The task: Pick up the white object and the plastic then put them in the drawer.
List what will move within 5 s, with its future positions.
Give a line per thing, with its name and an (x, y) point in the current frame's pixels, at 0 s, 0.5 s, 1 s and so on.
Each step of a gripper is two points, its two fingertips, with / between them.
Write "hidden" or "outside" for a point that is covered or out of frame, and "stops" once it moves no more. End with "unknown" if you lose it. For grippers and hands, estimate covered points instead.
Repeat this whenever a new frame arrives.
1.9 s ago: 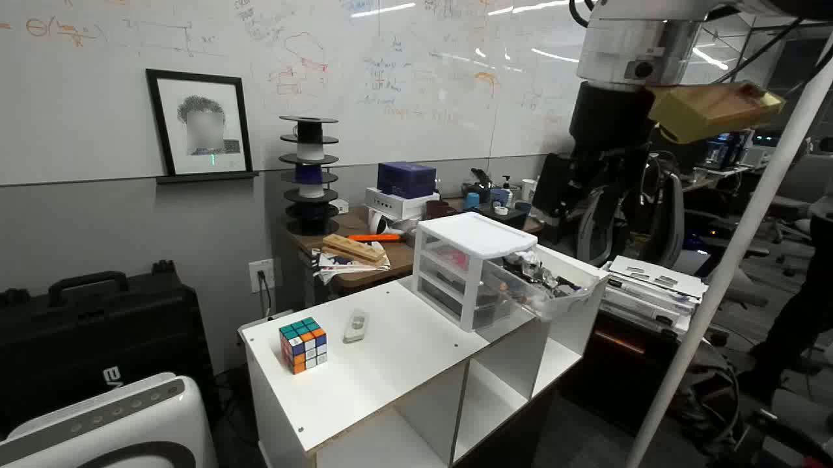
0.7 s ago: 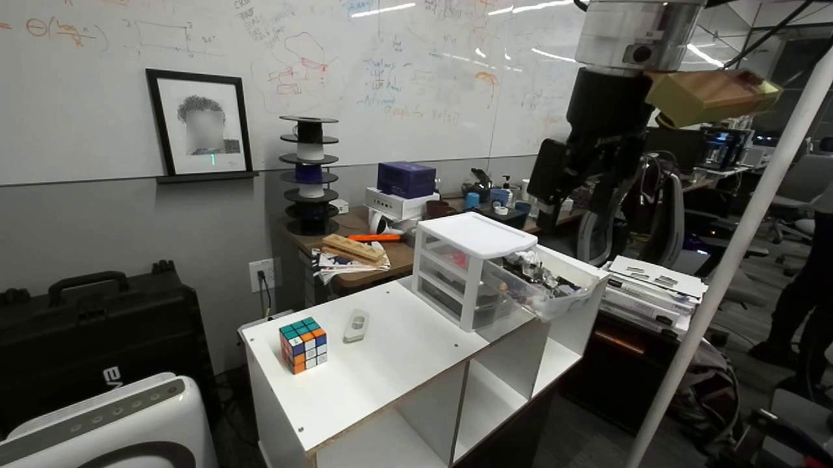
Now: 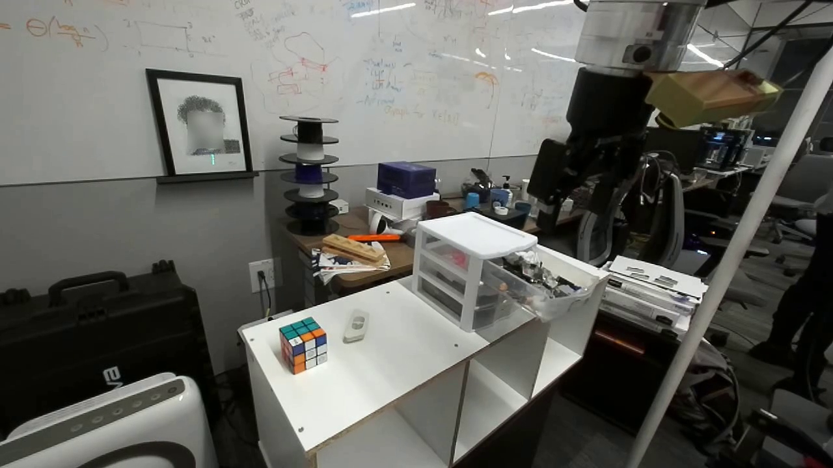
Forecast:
gripper: (592, 211)/(545, 227) (589, 213)/(544, 230) (545, 224)/(504, 241) (482, 230)/(440, 248) (435, 246)/(390, 261) (407, 287)/(359, 292) (392, 302)/(344, 304) (396, 316)/(348, 319) (390, 320)/(345, 324) (387, 317)/(343, 322) (377, 325)/(346, 330)

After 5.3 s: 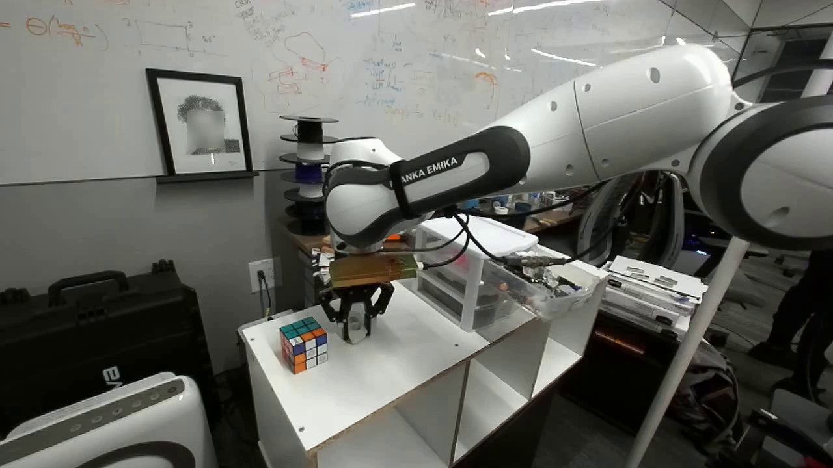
small white oblong object: (357, 324) (355, 310) (354, 266) (371, 232) (426, 224) (490, 241) (544, 250) (597, 258) (628, 259) (597, 244) (565, 257)
gripper: (368, 332)/(349, 336) (368, 322)/(349, 326) (356, 268)/(337, 273) (377, 239)/(356, 244) (435, 235)/(414, 241) (502, 249)/(481, 255) (572, 279)/(549, 282) (641, 294)/(616, 289) (639, 270)/(616, 263) (603, 246)/(581, 240) (570, 250)/(550, 245)

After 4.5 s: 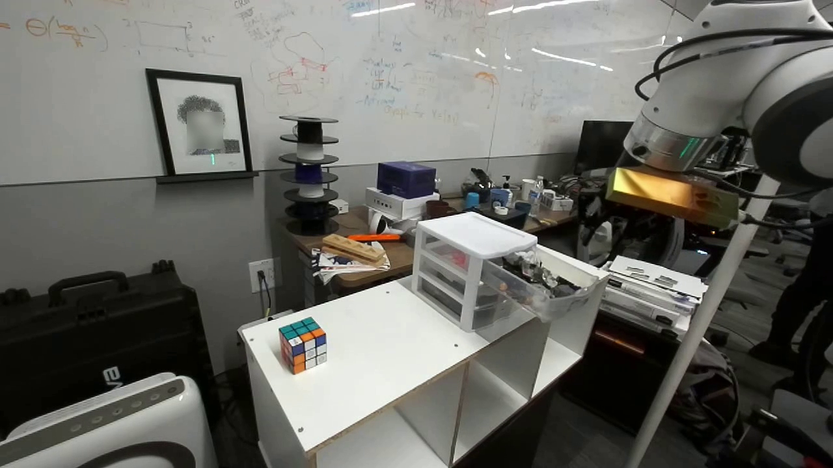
small white oblong object: (599, 243) (567, 256) (543, 267) (537, 271) stops
gripper: (606, 248)/(584, 242) (572, 247)/(552, 242) (551, 276)/(528, 272) (574, 263)/(527, 262) (587, 240)/(536, 249) (589, 225)/(541, 238) (590, 224)/(544, 238) (602, 215)/(568, 219) (625, 236)/(600, 234) (628, 232)/(602, 231) (604, 231)/(576, 234)

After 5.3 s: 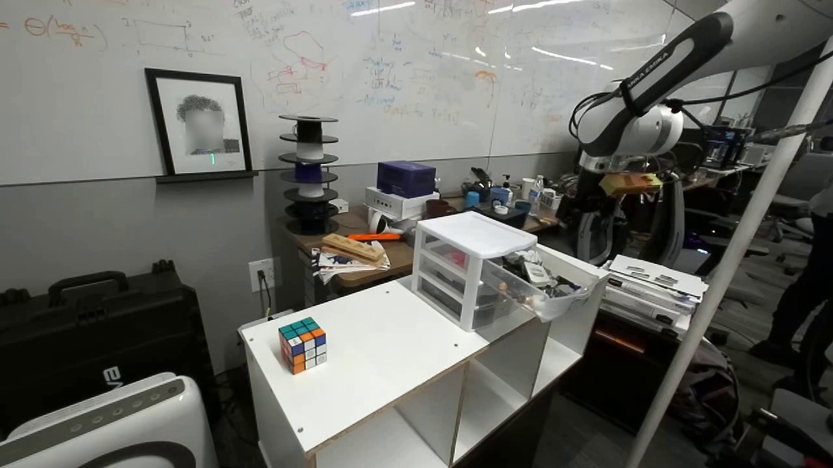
clear crumpled plastic: hidden hidden hidden hidden hidden hidden (560, 239) (564, 229) (569, 244) (566, 257) (557, 263)
gripper: (594, 233)/(567, 237) (572, 239)/(546, 244) (548, 249)/(523, 254) (538, 268)/(514, 272) (526, 269)/(516, 271) (528, 273)/(526, 273) (546, 247)/(543, 247) (554, 227)/(551, 228) (553, 237)/(549, 239) (552, 256)/(548, 258) (543, 258)/(539, 259)

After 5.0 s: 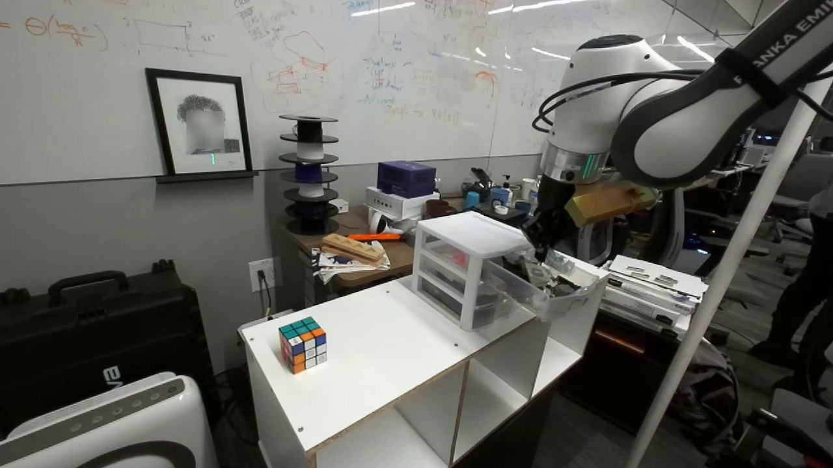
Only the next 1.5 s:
gripper: (543, 258)/(539, 259) (547, 260)/(542, 261) (559, 256)/(534, 266) (541, 217)/(504, 232)

